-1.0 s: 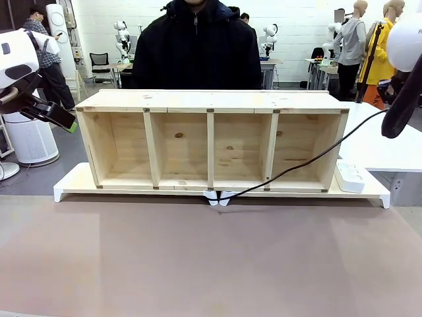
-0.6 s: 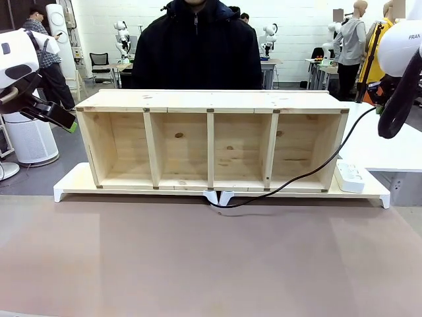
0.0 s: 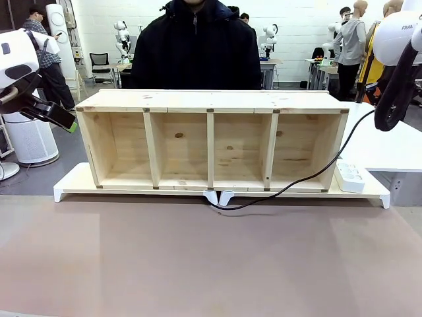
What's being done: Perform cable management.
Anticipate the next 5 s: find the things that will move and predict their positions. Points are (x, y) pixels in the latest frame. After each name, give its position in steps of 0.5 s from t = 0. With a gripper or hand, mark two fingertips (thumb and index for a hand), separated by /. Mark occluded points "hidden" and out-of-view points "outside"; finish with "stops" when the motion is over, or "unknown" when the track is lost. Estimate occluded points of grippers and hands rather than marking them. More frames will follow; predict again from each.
black power cable with plug: (313, 176) (313, 181) (313, 186) (313, 187) (313, 187) (313, 187) (313, 187) (313, 187) (314, 190) (318, 191) (319, 190)
human hand: outside outside outside outside outside (362, 119)/(359, 127) (362, 119)/(359, 126) (361, 120)/(359, 126) (359, 124)/(362, 130) (365, 135)/(371, 139) (374, 137)/(383, 142)
robot's right gripper: (383, 115)/(377, 115) (377, 120)/(372, 120) (370, 126)/(365, 126) (370, 124)/(365, 124) (369, 124)/(364, 124) (369, 124)/(364, 124) (369, 124)/(364, 124) (371, 124)/(363, 124) (377, 123)/(358, 123) (383, 121)/(354, 121) (384, 121)/(354, 120)

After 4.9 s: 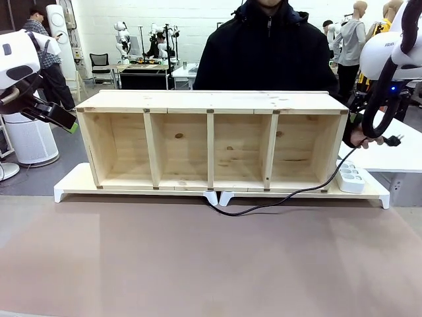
black power cable with plug: (318, 188) (319, 198) (319, 209) (317, 217) (317, 217) (319, 232) (321, 249) (323, 251) stops
human hand: (373, 137)/(382, 142) (381, 133)/(389, 144) (390, 129)/(396, 146) (390, 133)/(393, 149) (373, 142)/(380, 149) (358, 148)/(367, 155) (345, 154)/(355, 163) (340, 162)/(349, 169) (341, 165)/(351, 168) (343, 160)/(350, 162) (343, 147)/(347, 150)

